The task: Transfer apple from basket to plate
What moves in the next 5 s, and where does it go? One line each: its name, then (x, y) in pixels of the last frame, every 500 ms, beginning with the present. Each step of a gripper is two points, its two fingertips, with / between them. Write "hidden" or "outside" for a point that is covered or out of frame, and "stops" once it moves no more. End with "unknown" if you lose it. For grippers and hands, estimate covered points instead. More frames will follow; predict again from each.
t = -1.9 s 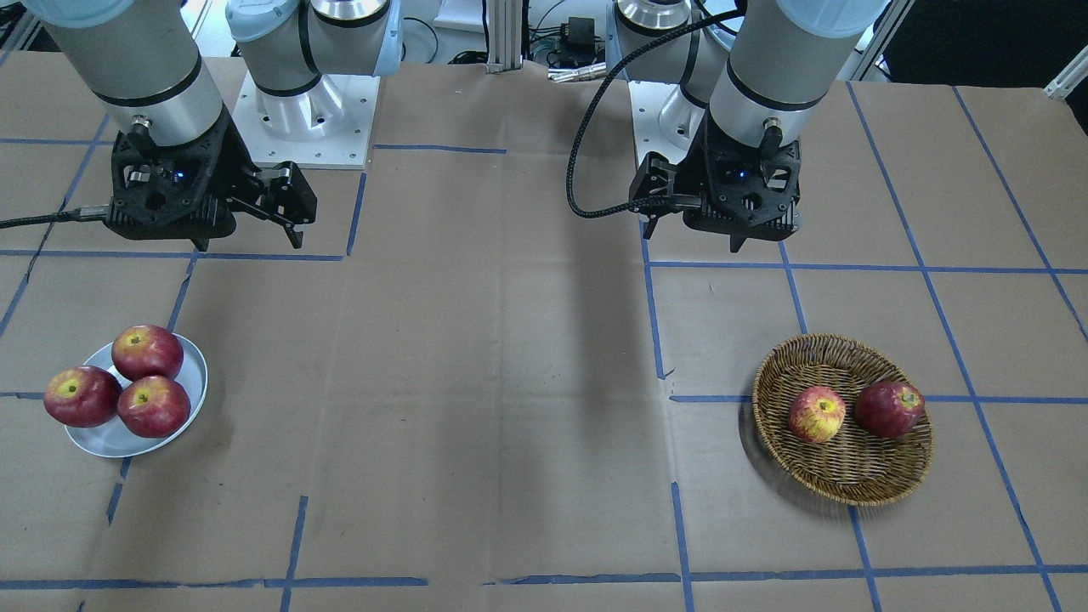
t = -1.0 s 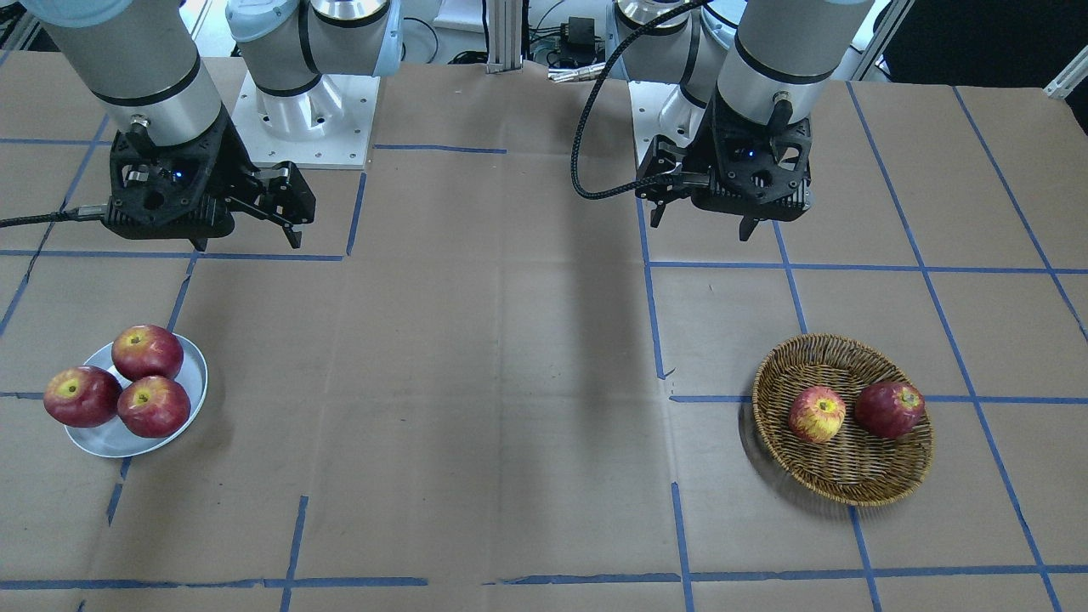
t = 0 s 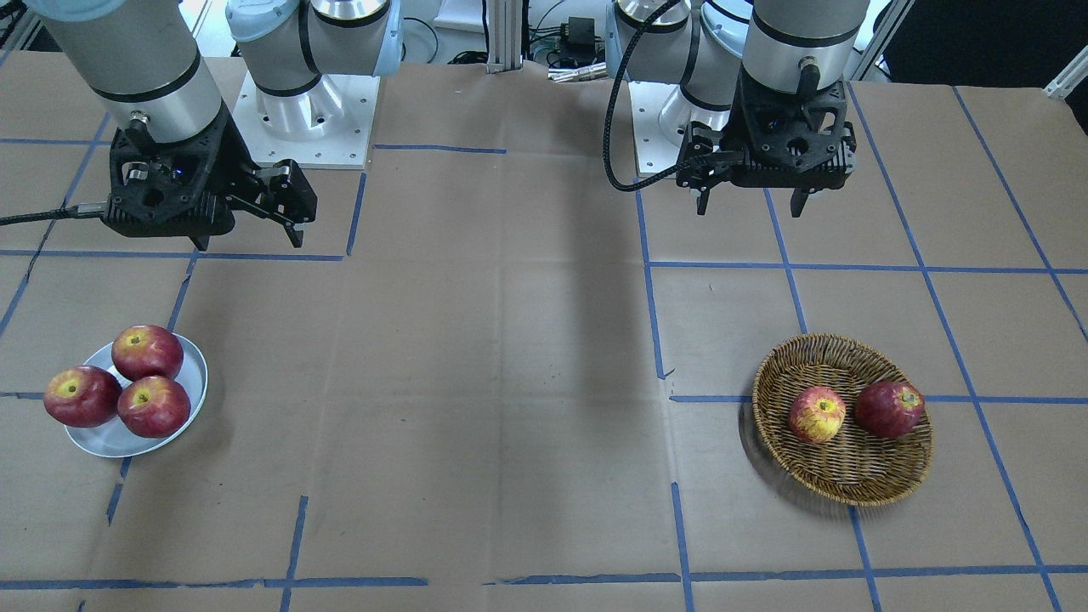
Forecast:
red-yellow apple: (818, 413) (818, 413) (818, 413) (818, 413) (818, 413) (818, 413) (818, 413) (820, 414) (822, 416) (825, 418) (757, 408)
robot's left gripper: (789, 211)/(704, 209) (794, 226)/(712, 226) (798, 267)/(720, 266) (868, 343)/(790, 329) (886, 407)/(814, 389) (866, 425)/(800, 408) (847, 437)/(782, 420) (850, 431)/(788, 415) (838, 422)/(786, 409) (832, 420)/(797, 412) (797, 411)/(754, 405)

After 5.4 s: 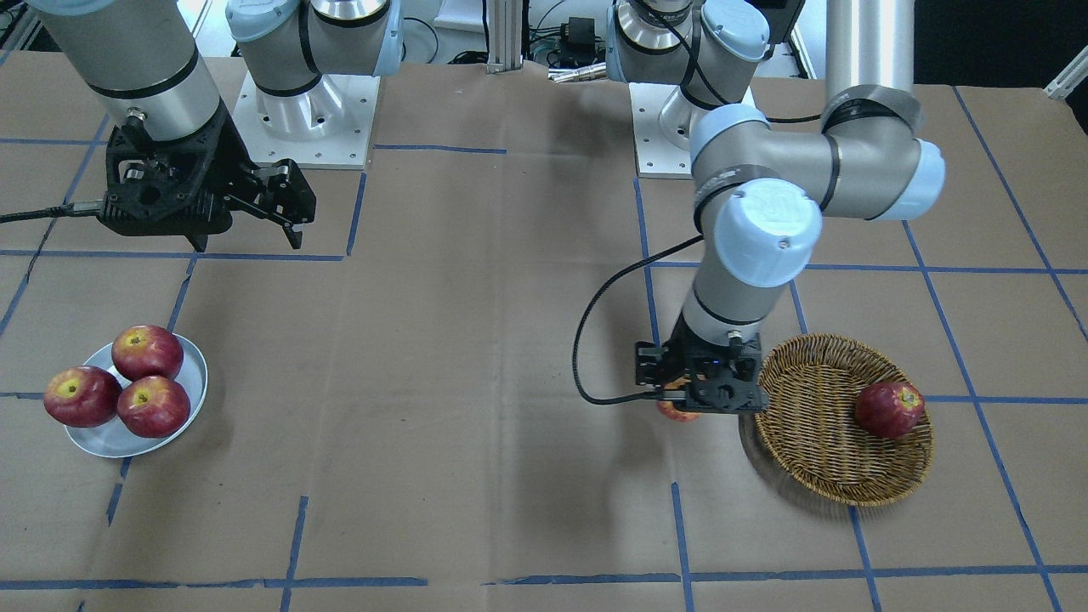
red-yellow apple: (682, 396) (582, 393) (489, 389) stops
robot's left gripper: (700, 395)/(658, 393) (572, 383)/(536, 384) (503, 394)/(468, 395) (500, 394)/(463, 394) (508, 390)/(469, 390) (531, 374)/(467, 374) (667, 294)/(591, 290) (764, 167)/(682, 160) (763, 161)/(682, 154) (758, 175)/(679, 168) (751, 175)/(674, 168)
robot's right gripper: (295, 242)/(209, 244) (296, 242)/(209, 245) (296, 242)/(209, 245) (296, 242)/(209, 245) (295, 242)/(208, 244) (296, 242)/(209, 245) (296, 242)/(209, 244) (305, 246)/(218, 245) (433, 310)/(355, 306) (523, 362)/(455, 360) (526, 388)/(465, 386)

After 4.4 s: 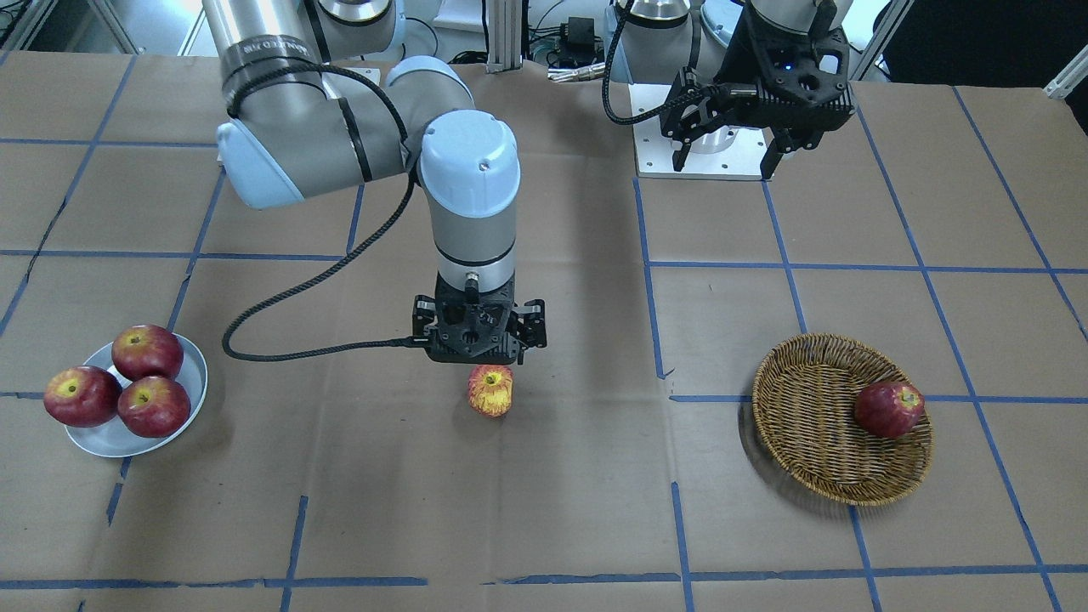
red-yellow apple: (490, 389) (490, 389) (489, 389) (479, 392) (447, 393) (287, 382) (128, 371) (106, 366) (90, 361) (104, 365) (104, 365)
robot's right gripper: (514, 355)/(445, 352) (528, 385)/(466, 383) (522, 393)/(462, 391) (509, 397)/(469, 396) (477, 406)/(439, 403) (307, 414)/(263, 413) (169, 380)/(123, 382) (120, 361)/(78, 365) (126, 367)/(85, 371) (140, 372)/(94, 377) (139, 372)/(87, 378)

